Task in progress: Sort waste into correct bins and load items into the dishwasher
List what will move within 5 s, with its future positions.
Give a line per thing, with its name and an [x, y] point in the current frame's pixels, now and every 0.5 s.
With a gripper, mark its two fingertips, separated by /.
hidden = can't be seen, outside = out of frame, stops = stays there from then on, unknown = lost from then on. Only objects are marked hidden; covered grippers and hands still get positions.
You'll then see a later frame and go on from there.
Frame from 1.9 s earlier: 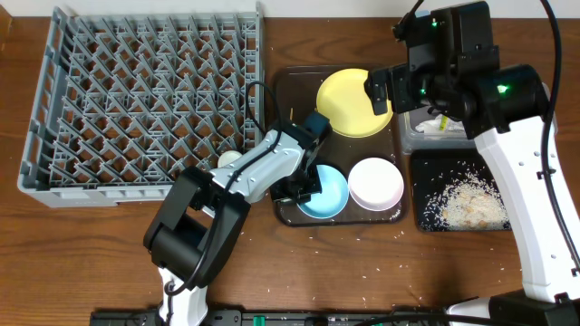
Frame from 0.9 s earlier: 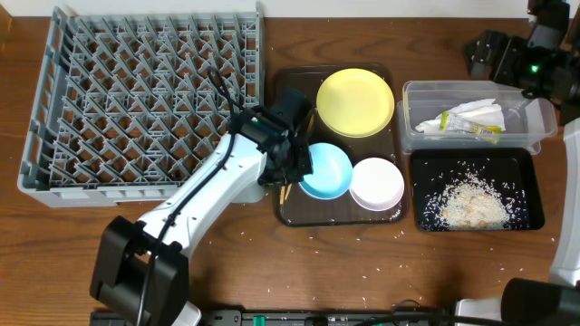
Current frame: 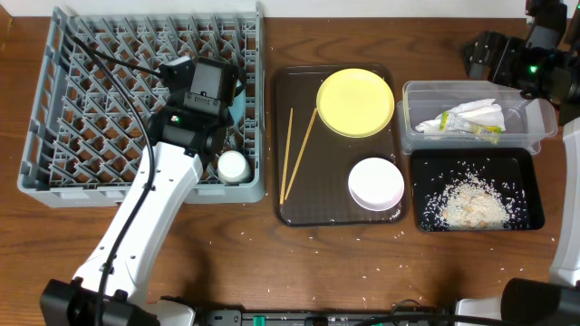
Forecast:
light blue bowl: [222, 101] [205, 94] [192, 101] [195, 104] [187, 111] [178, 128] [177, 132] stops
robot's left gripper: [188, 109]/[190, 109] [164, 102]/[166, 101] [178, 101]/[179, 101] [180, 102]/[181, 102] [177, 101]/[179, 101] [182, 98]/[183, 98] [165, 100]/[195, 93] [146, 151]/[174, 128] [155, 158]/[179, 133] [156, 161]/[173, 141] [163, 161]/[173, 148]

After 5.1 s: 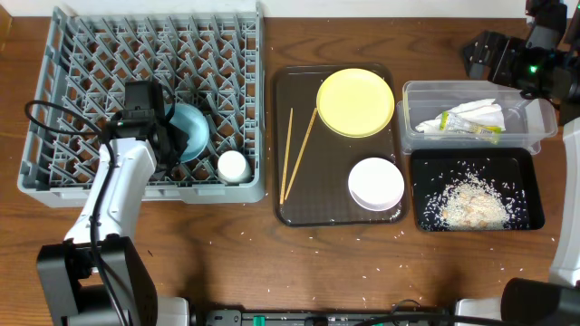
light blue bowl: [181, 133] [185, 120] [183, 105] [183, 99] [206, 102] [225, 104] [231, 118] stops
robot's left gripper: [165, 157]/[171, 150] [164, 139]/[165, 138] [147, 117]/[148, 116] [168, 101]/[169, 101] [183, 102]/[184, 102] [202, 101]/[210, 103] [218, 104]/[238, 112] [253, 117]/[287, 117] [323, 166]/[349, 165] [340, 164]/[368, 168] [346, 172]/[367, 177]

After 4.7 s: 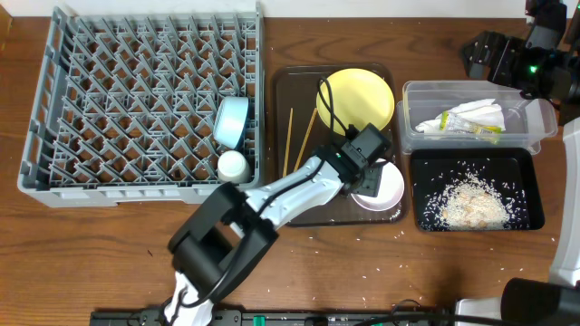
pale pink bowl: [377, 185] [369, 171] [364, 168] [288, 81] [236, 30] [218, 32] [212, 33] [221, 43] [234, 49] [237, 50] hidden
robot's left gripper: [346, 171]/[373, 178] [345, 168]/[357, 169] [339, 165]/[340, 165] [278, 75]/[280, 75] [181, 25]/[183, 25] [186, 37]/[188, 38] [184, 40]/[185, 40] [192, 53]/[199, 57] [206, 53]/[217, 61] [201, 48]/[225, 60] [209, 40]/[244, 51]

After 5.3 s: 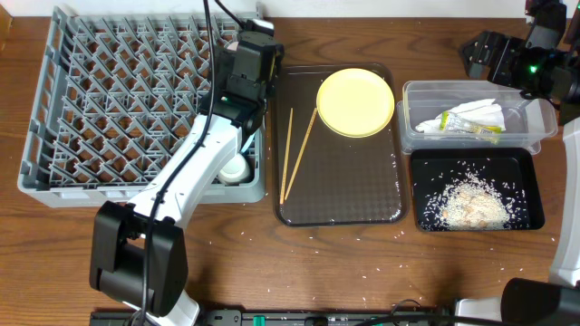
yellow plate: [355, 102] [355, 102] [355, 102] [355, 102] [355, 104] [349, 113] [353, 117] [363, 121] [359, 125] stops
robot's left gripper: [221, 53]/[259, 63] [291, 84]/[318, 85] [318, 116]/[342, 110] [322, 120]/[342, 112] [317, 119]/[331, 113] [313, 135]/[323, 133] [317, 134]/[327, 132] [325, 130]/[326, 129] [317, 112]/[318, 112] [301, 94]/[323, 89] [308, 134]/[335, 120]

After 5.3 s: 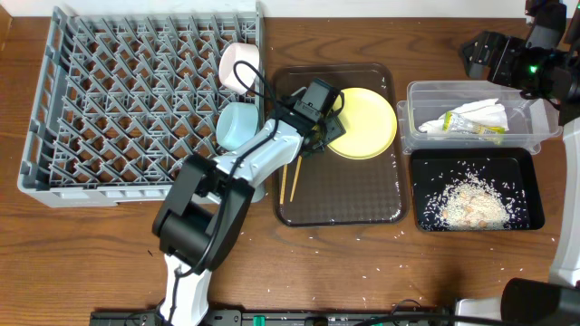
yellow plate: [357, 123] [357, 123] [363, 115] [362, 107] [359, 85] [306, 64] [219, 49] [169, 46] [159, 53] [153, 58] [166, 66]
robot's left gripper: [313, 136]/[335, 124] [319, 135]/[337, 124] [328, 129]/[329, 129] [321, 121]/[322, 120] [323, 101]/[325, 101] [249, 57]/[250, 56] [163, 61]/[164, 60] [123, 65]/[125, 65] [114, 70]/[116, 69] [109, 73]/[110, 72] [127, 77]/[129, 76]

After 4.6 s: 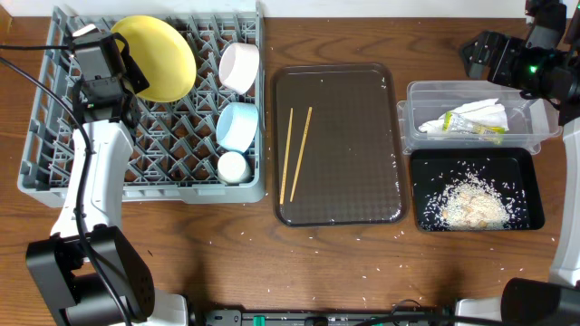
yellow plate: [152, 59] [169, 68] [186, 77] stops
robot's left gripper: [109, 73]/[111, 72] [127, 76]/[129, 76] [145, 72]/[162, 69] [148, 72]/[184, 67] [213, 76]/[255, 81] [286, 101]/[321, 113] [294, 131]/[325, 143] [293, 149]/[321, 159] [304, 157]/[328, 165] [300, 152]/[326, 161] [298, 146]/[320, 154]

